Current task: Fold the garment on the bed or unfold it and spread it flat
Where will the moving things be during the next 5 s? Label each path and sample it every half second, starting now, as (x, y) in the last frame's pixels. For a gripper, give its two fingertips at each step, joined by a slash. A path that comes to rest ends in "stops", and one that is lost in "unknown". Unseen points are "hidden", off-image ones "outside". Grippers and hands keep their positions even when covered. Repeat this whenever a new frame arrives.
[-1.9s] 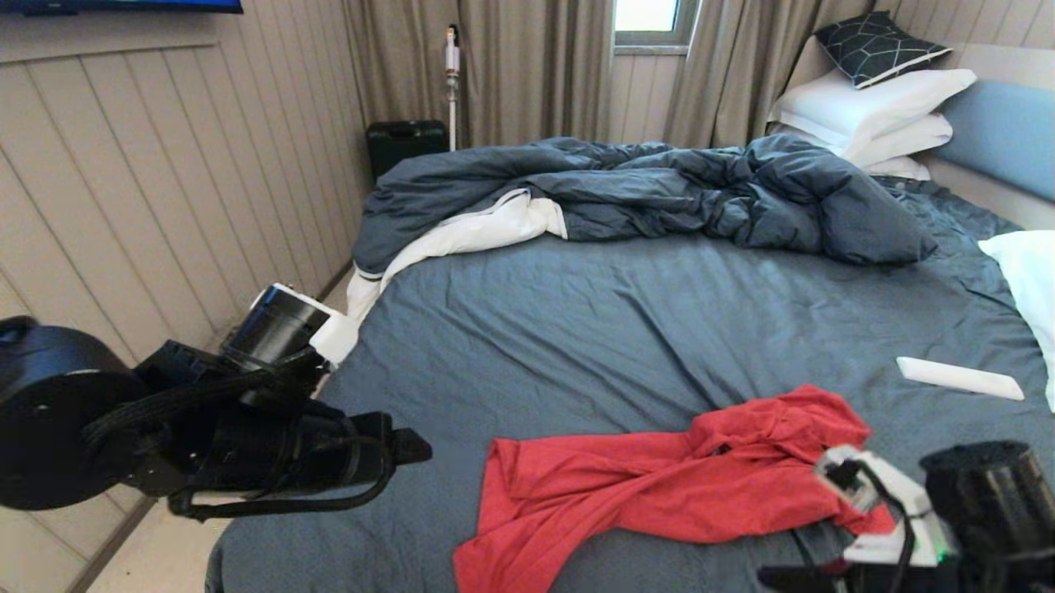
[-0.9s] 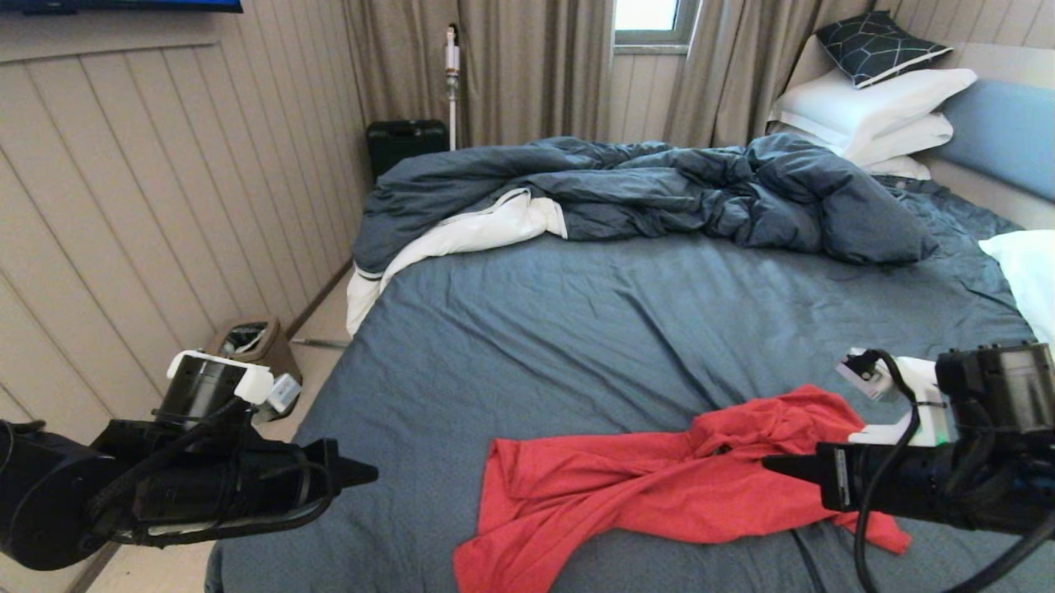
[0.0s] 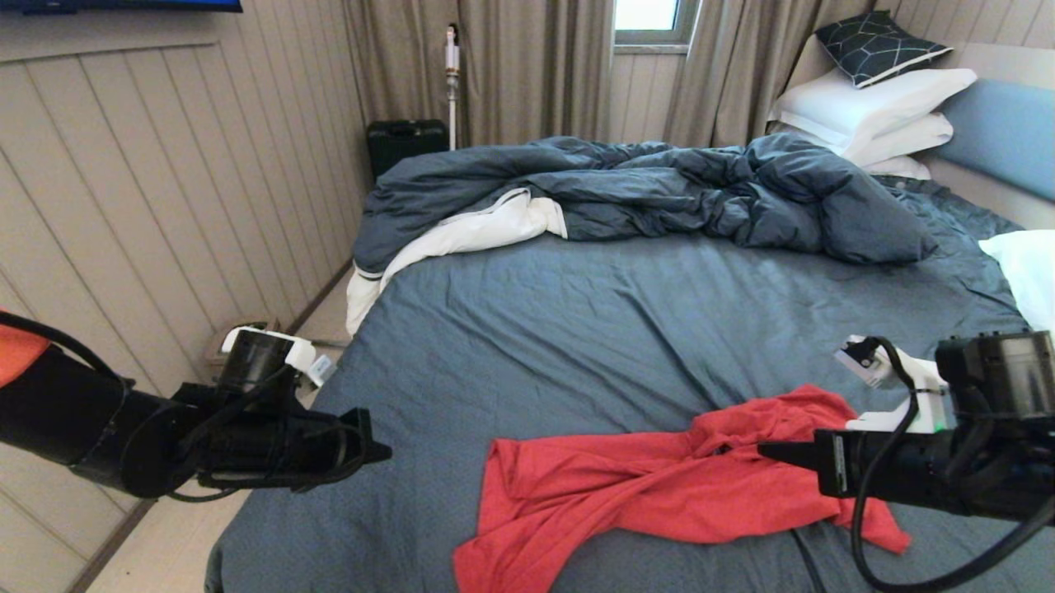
robot's left gripper: (385, 465)/(386, 465) (412, 439)/(413, 439) (440, 422)/(442, 422) (411, 457)/(438, 451) (431, 463)/(487, 461) (453, 460)/(521, 469) (471, 459)/(545, 468) (482, 468)/(558, 478) (474, 468)/(550, 486) (474, 466)/(549, 486) (483, 470)/(537, 485)
robot's right gripper: (761, 447)/(763, 447) (772, 446)/(773, 446) (783, 448)/(785, 448) (787, 448)/(788, 448) (798, 440)/(800, 440) (808, 437)/(810, 437) (822, 428)/(824, 428) (840, 423)/(841, 423) (851, 422)/(852, 422) stops

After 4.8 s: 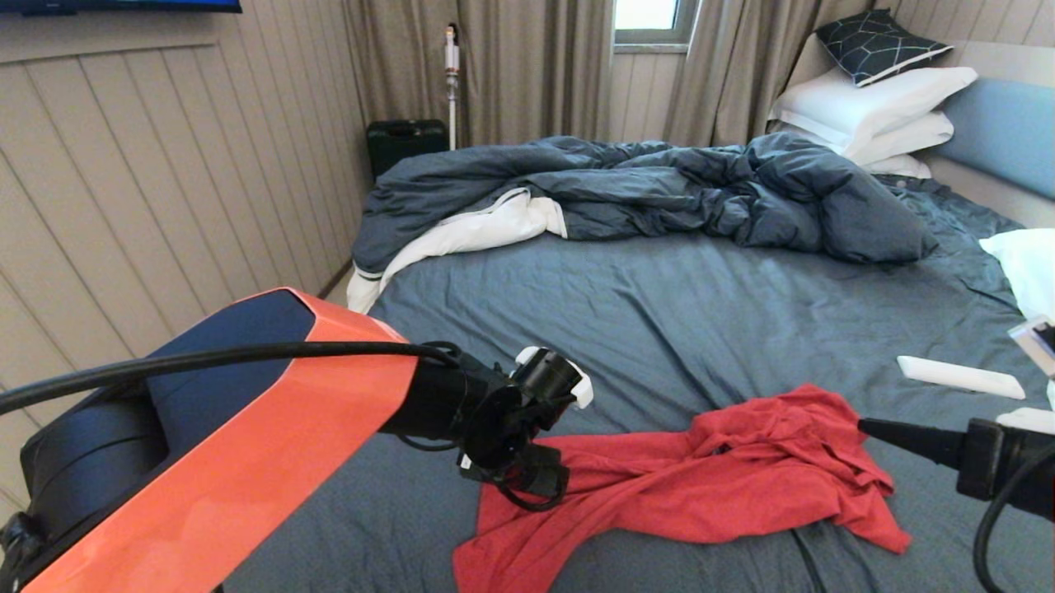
robot's left gripper: (474, 467)/(548, 488) (501, 474)/(521, 480) (511, 467)/(513, 467) (481, 397)/(483, 397) (475, 364)/(477, 364) (470, 366)/(488, 367) (434, 350)/(485, 350) (365, 398)/(428, 386) (312, 492)/(314, 492) (271, 542)/(273, 542) (271, 554)/(273, 553)
robot's right gripper: (857, 422)/(859, 422) (858, 415)/(859, 415) (861, 409)/(862, 409) (863, 416)/(864, 416) (861, 421)/(863, 421) (861, 423)/(862, 423) (863, 414)/(865, 415) (872, 380)/(874, 380) (849, 387)/(850, 388) (820, 404)/(838, 407) (791, 415)/(838, 421)

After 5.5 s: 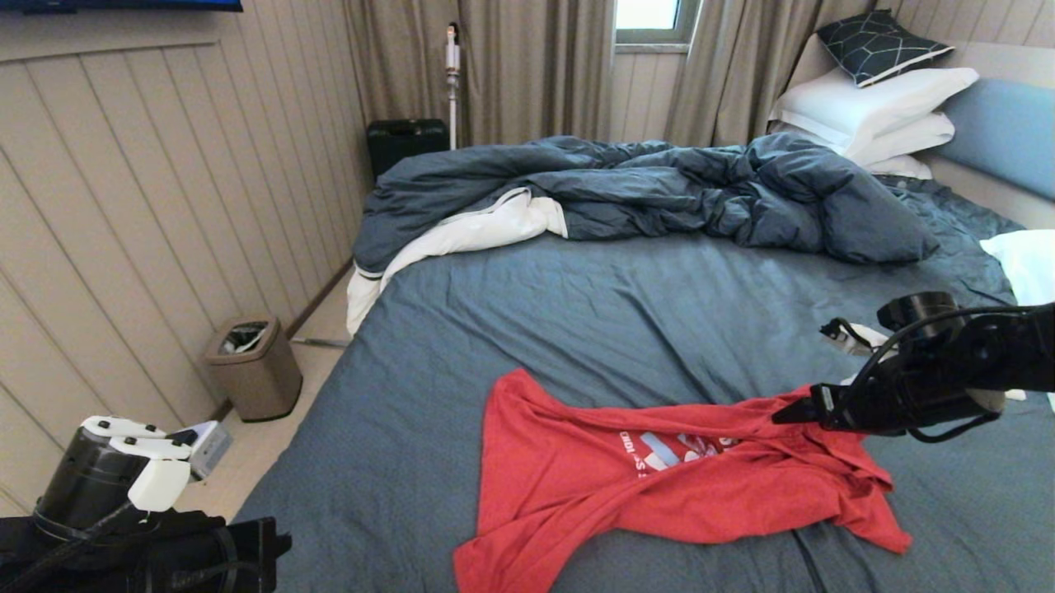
red t-shirt: (664, 474) (666, 470) (668, 466) (679, 455) stops
robot's right gripper: (774, 422)/(826, 427) (793, 426)/(795, 426) (798, 377)/(800, 377) (793, 310)/(795, 310) (776, 318)/(782, 318) (770, 305)/(813, 308) (798, 380)/(845, 386) (844, 429)/(846, 430) (821, 426)/(868, 434) (794, 425)/(856, 435) (816, 437)/(823, 438)

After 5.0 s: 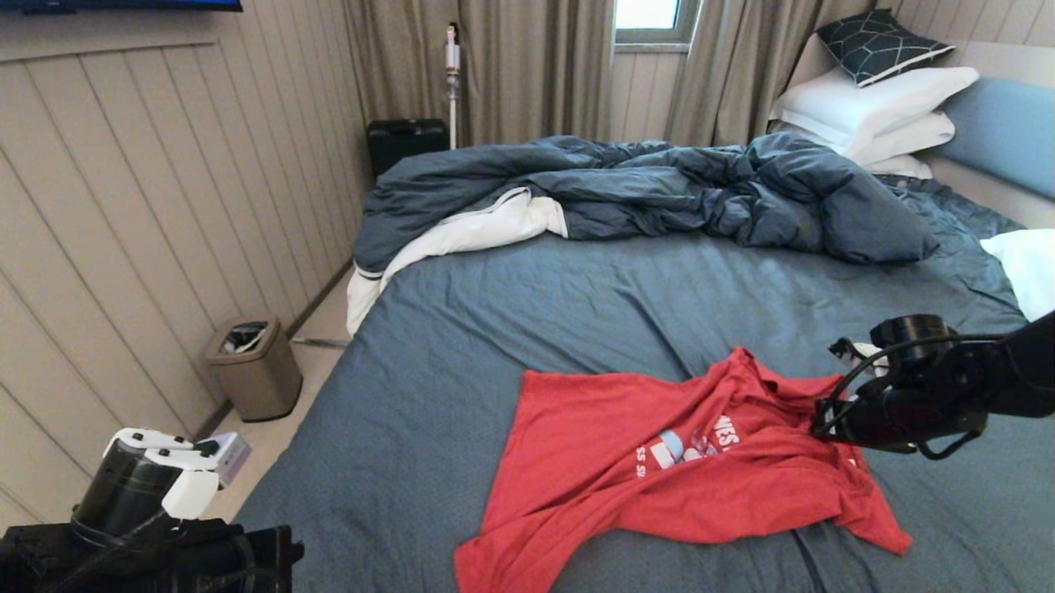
red t-shirt: (676, 461) (676, 461) (682, 470) (689, 481) stops
robot's right gripper: (816, 437)/(823, 438) (831, 440)/(833, 441) (907, 496)/(910, 497) outside outside (944, 586)/outside (933, 477)/(1019, 500) (925, 465)/(930, 466) (915, 468)/(917, 469) stops

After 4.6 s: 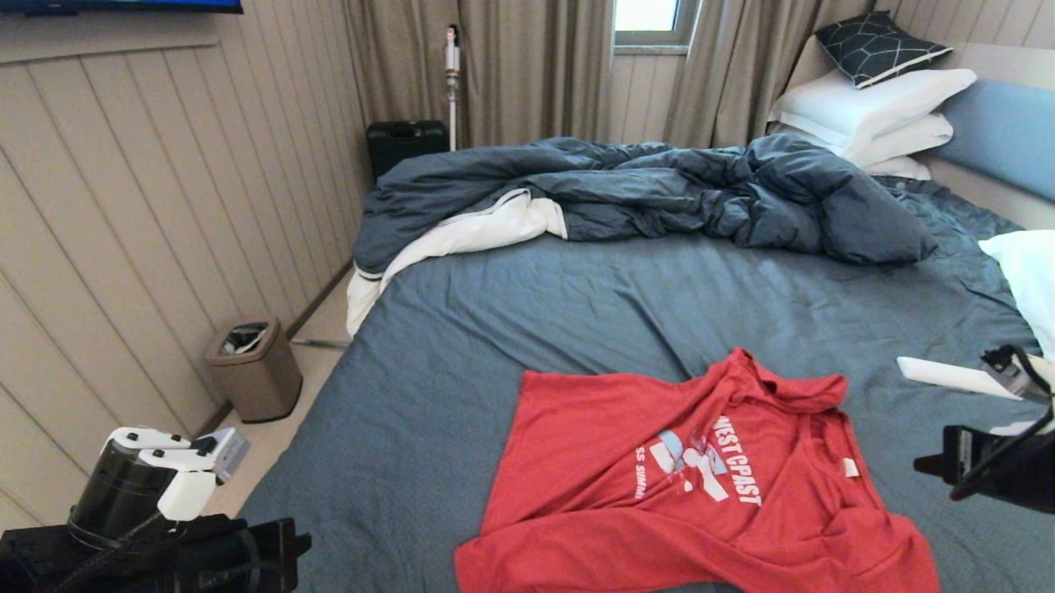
robot's left gripper: (298, 553)/(300, 552) (298, 553)/(300, 552) (299, 552)/(300, 552) (299, 552)/(301, 552) (299, 552)/(301, 551) (300, 544)/(302, 544) (312, 494)/(314, 493) (341, 429)/(343, 429) (394, 430)/(396, 429) (437, 420)/(438, 419) (445, 437)/(446, 437)
robot's right gripper: (915, 467)/(918, 468) (917, 466)/(920, 466) (919, 464)/(921, 465) (921, 461)/(923, 461) (922, 457)/(925, 458) (920, 439)/(923, 440) (910, 424)/(912, 425) (908, 412)/(910, 413) (900, 418)/(902, 419) (892, 423)/(895, 424) (876, 433)/(915, 446)

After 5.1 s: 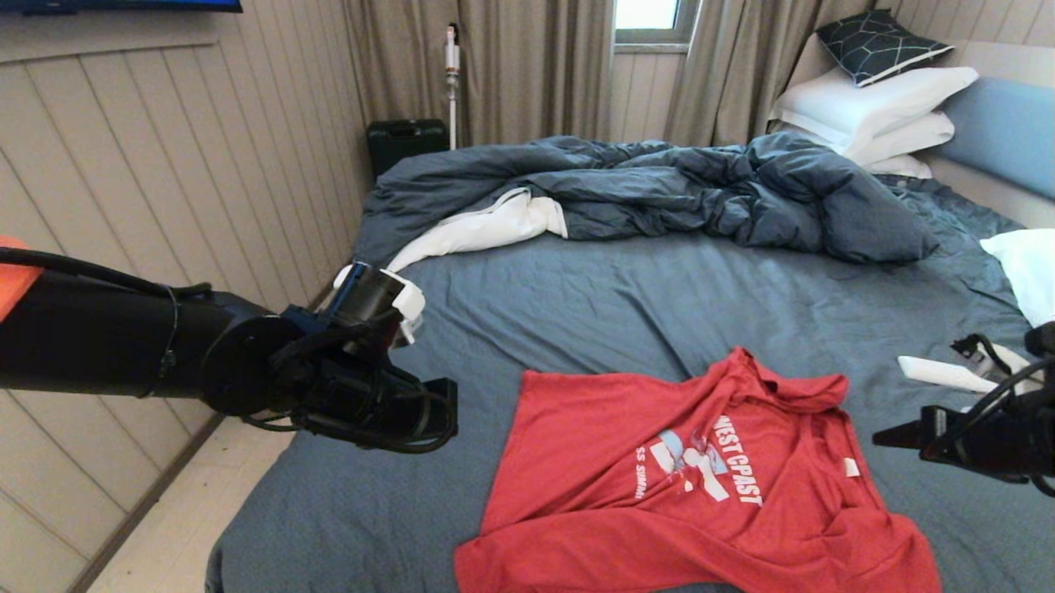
red t-shirt: (694, 488) (694, 488) (694, 488) (694, 488) (695, 488) (706, 491) (717, 495) stops
robot's left gripper: (446, 440)/(447, 440) (445, 488)/(447, 487) (450, 474)/(452, 473) (456, 460)/(457, 460) (456, 461)/(458, 460) (461, 456)/(462, 456) (462, 458)/(464, 458) (463, 459)/(464, 459) (464, 450)/(466, 450) (460, 436)/(462, 436) (444, 398)/(445, 397)
robot's right gripper: (872, 442)/(920, 457) (872, 460)/(939, 481) (872, 507)/(944, 524) (847, 536)/(918, 553) (869, 551)/(903, 559) (943, 565)/(948, 566) (978, 588)/(983, 590) outside (966, 561)/(1023, 582) (973, 495)/(1022, 508) (962, 397)/(965, 398)

